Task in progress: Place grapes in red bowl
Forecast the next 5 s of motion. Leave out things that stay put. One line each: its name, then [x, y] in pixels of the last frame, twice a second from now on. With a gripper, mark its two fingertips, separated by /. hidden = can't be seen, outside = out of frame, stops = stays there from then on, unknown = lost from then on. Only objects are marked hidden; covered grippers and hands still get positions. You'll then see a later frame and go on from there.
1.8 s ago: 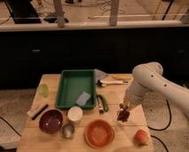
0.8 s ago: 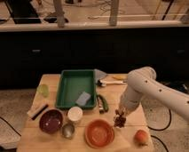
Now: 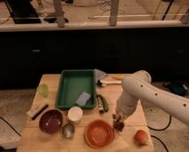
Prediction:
bunch of dark grapes: [118, 124] [118, 125] [117, 126] [115, 127] [114, 127] [113, 127] [113, 128] [113, 128] [113, 128] stops
robot's right gripper: [120, 121]/[118, 120] [118, 123]/[117, 121] [117, 124]/[115, 122] [116, 125]/[114, 123] [115, 125]/[113, 124] [114, 125]/[112, 124] [113, 125]/[112, 124] [113, 126]/[111, 124] [112, 126]/[110, 125] stops

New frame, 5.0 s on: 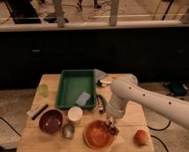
bunch of dark grapes: [111, 129] [111, 129] [110, 130] [109, 130] [108, 130] [107, 130] [106, 130] [105, 130] stops
red bowl: [99, 135] [98, 135] [98, 135] [97, 135] [96, 135] [96, 136] [95, 136] [94, 136] stops
robot's right gripper: [111, 126]/[109, 125] [109, 126]/[108, 125] [108, 127]/[106, 126] [107, 127]/[106, 126] [106, 127]/[105, 127] [106, 127]/[104, 127] [105, 128]/[103, 127] [104, 127]/[102, 127] stops

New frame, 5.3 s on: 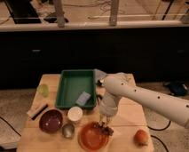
robot's right gripper: [104, 127]/[101, 126] [104, 127]/[101, 126] [104, 127]/[100, 126] [103, 127]/[100, 126] [102, 126]/[100, 126] [101, 126]/[100, 126] [102, 127]/[98, 125] [103, 127]/[96, 125] [109, 129]/[90, 122] [109, 129]/[90, 122] [106, 128]/[92, 123]

